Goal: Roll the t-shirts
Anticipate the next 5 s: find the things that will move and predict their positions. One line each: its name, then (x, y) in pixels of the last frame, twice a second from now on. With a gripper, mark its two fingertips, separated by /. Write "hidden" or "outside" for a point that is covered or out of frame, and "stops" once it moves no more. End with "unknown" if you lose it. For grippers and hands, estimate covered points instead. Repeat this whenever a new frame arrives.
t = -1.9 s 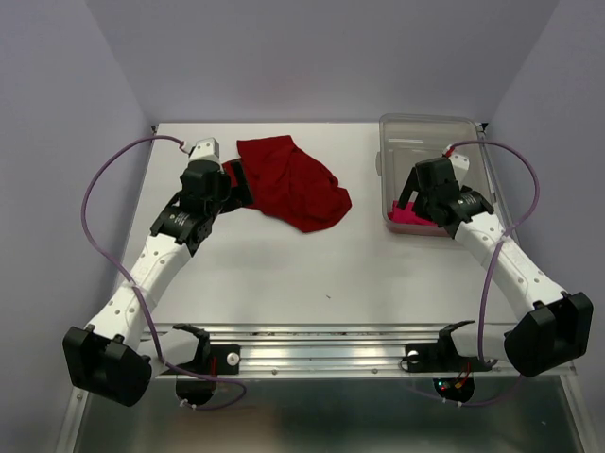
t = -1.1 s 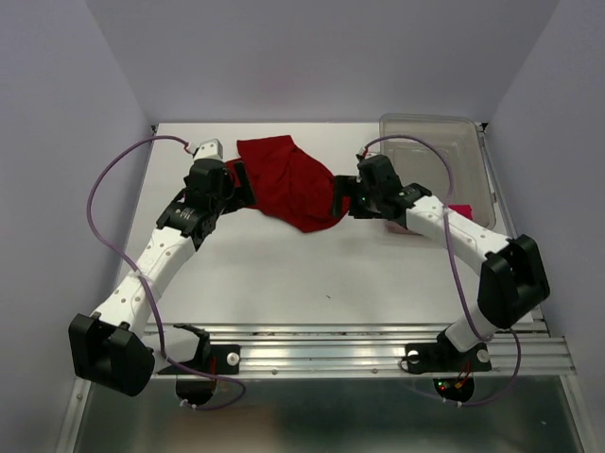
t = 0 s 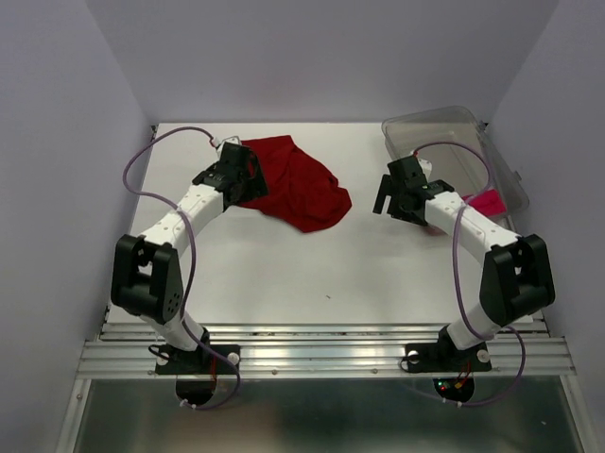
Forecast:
dark red t-shirt: (284, 183) (284, 183) (285, 181) (263, 197) (257, 205) (253, 203) (248, 199) (231, 180) (211, 160) (286, 222) (291, 224)
robot's left gripper: (236, 199)/(262, 191) (263, 210)/(278, 206) (273, 192)/(273, 192) (270, 146)/(270, 146) (272, 144)/(272, 144) (268, 140)/(268, 140) (263, 137)/(263, 137) (182, 84)/(182, 84) (177, 34)/(177, 34) (294, 141)/(320, 140) (230, 158)/(254, 152)
robot's right gripper: (382, 211)/(412, 219) (373, 210)/(403, 217) (363, 214)/(394, 219) (319, 232)/(348, 222) (294, 248)/(314, 234) (279, 255)/(304, 239) (291, 240)/(291, 240) (259, 213)/(259, 213) (275, 200)/(275, 200) (357, 231)/(358, 231) (356, 223)/(373, 229)

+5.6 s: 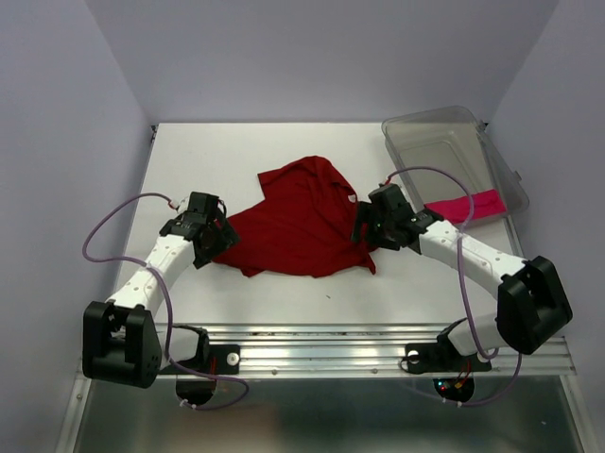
dark red t-shirt: (298, 226) (298, 226) (292, 214) (285, 205) (284, 203) (284, 203) (284, 203) (284, 203) (283, 203) stops
robot's left gripper: (210, 259)/(234, 243) (224, 250)/(227, 249) (216, 206)/(216, 206) (216, 167)/(241, 160) (173, 191)/(192, 179) (192, 219)/(207, 205) (197, 218)/(211, 202) (204, 211)/(207, 207) (200, 198)/(200, 198) (193, 180)/(193, 180) (195, 182)/(195, 182)
robot's right gripper: (352, 237)/(377, 242) (362, 254)/(363, 254) (353, 223)/(353, 223) (358, 176)/(362, 178) (361, 185)/(377, 191) (350, 192)/(367, 198) (351, 195)/(368, 200) (353, 199)/(370, 204) (355, 210)/(372, 217) (356, 201)/(371, 211) (351, 198)/(362, 209)

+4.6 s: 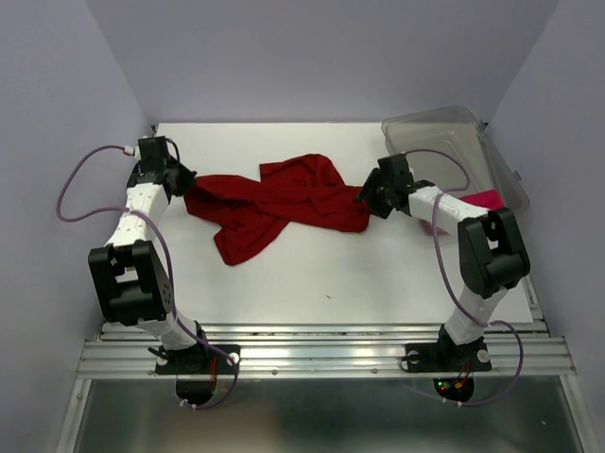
dark red t-shirt: (279, 202) (279, 202) (279, 202) (279, 201) (278, 194) (274, 171) (278, 148) (299, 195) (302, 210) stops
robot's left gripper: (193, 180)/(193, 180) (195, 182)/(195, 182) (195, 182)/(195, 182) (195, 184)/(195, 184) (195, 184)/(195, 184) (184, 104)/(184, 104) (164, 83)/(164, 83) (195, 236)/(205, 225) (182, 257)/(199, 238) (213, 265)/(229, 253) (204, 273)/(221, 260)
robot's right gripper: (355, 200)/(368, 210) (350, 199)/(361, 210) (355, 205)/(355, 205) (356, 185)/(357, 186) (356, 187)/(356, 187) (372, 80)/(372, 80) (413, 70)/(413, 70) (390, 250)/(398, 256) (403, 253)/(419, 265) (397, 247)/(413, 259) (396, 245)/(412, 258)

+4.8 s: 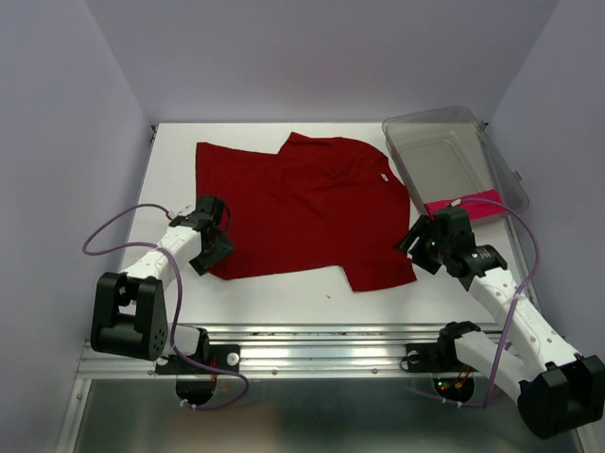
dark red t-shirt: (302, 210) (302, 210) (302, 210) (302, 210) (302, 210) (302, 208) (294, 191) (291, 186) (292, 208) stops
robot's left gripper: (208, 270)/(225, 256) (206, 271)/(224, 259) (207, 274)/(217, 268) (212, 269)/(212, 269) (205, 258)/(205, 258) (201, 252)/(201, 252) (193, 206)/(193, 206) (187, 223)/(187, 223) (190, 260)/(205, 245) (191, 276)/(204, 260) (196, 272)/(198, 269)
robot's right gripper: (396, 245)/(412, 258) (396, 245)/(412, 258) (396, 245)/(413, 258) (392, 246)/(414, 261) (390, 266)/(411, 283) (393, 274)/(397, 278) (384, 186)/(384, 186) (387, 231)/(387, 231) (389, 255)/(403, 267) stops

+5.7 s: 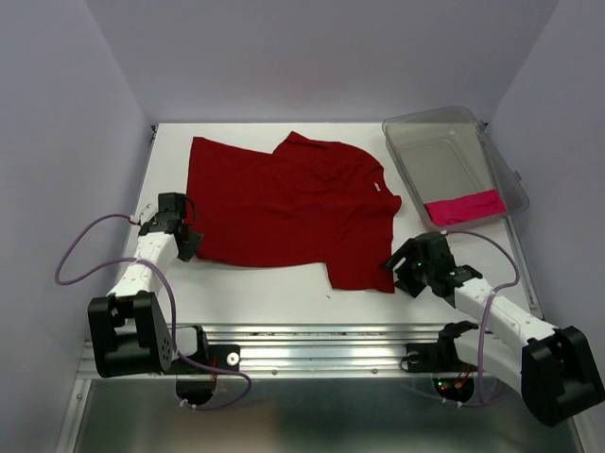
dark red t-shirt: (293, 208) (292, 208) (293, 208) (292, 208) (291, 207) (293, 202) (287, 176) (295, 174) (281, 159) (271, 185) (277, 230)
robot's left gripper: (194, 251)/(194, 251) (195, 251)/(195, 251) (194, 248)/(194, 248) (195, 248)/(195, 248) (195, 248)/(195, 248) (195, 243)/(195, 243) (176, 172)/(176, 172) (170, 139)/(170, 139) (116, 78)/(116, 78) (24, 63)/(24, 63) (69, 73)/(69, 73)
robot's right gripper: (379, 266)/(394, 282) (364, 264)/(377, 280) (376, 280)/(392, 299) (365, 271)/(374, 286) (362, 263)/(366, 270) (371, 254)/(371, 254) (388, 162)/(388, 162) (406, 131)/(406, 131) (484, 52)/(484, 52) outside (544, 77)/(544, 77)

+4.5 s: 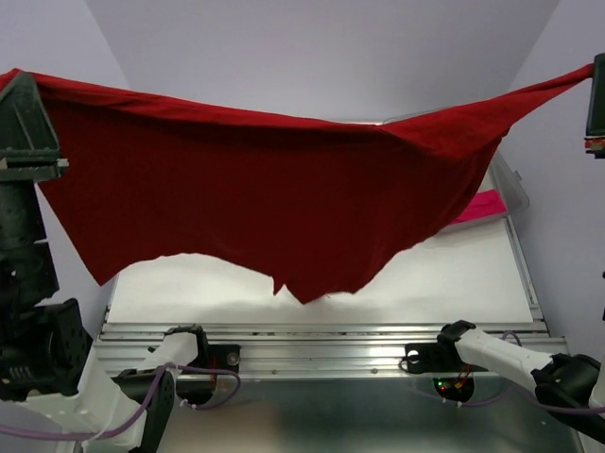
dark red t-shirt: (271, 185) (277, 230) (270, 262) (268, 242) (267, 233) (266, 235) (263, 239) (261, 243) (259, 246) stops
robot's left gripper: (23, 63)/(23, 63) (69, 73)/(69, 73) (173, 145)/(173, 145) (194, 132)/(194, 132) (201, 124)/(201, 124) (198, 128)/(198, 128) (193, 131)/(193, 131) (190, 137)/(190, 137) (186, 150)/(186, 150) (183, 151)/(183, 151) (184, 155)/(184, 155)
robot's right gripper: outside (543, 77)/(543, 77) (392, 140)/(392, 140) (384, 143)/(384, 143) (383, 124)/(383, 124) (378, 169)/(378, 169) (364, 195)/(364, 195) (351, 217)/(351, 217) (349, 233)/(349, 233) (345, 238)/(345, 238) (340, 249)/(340, 249)

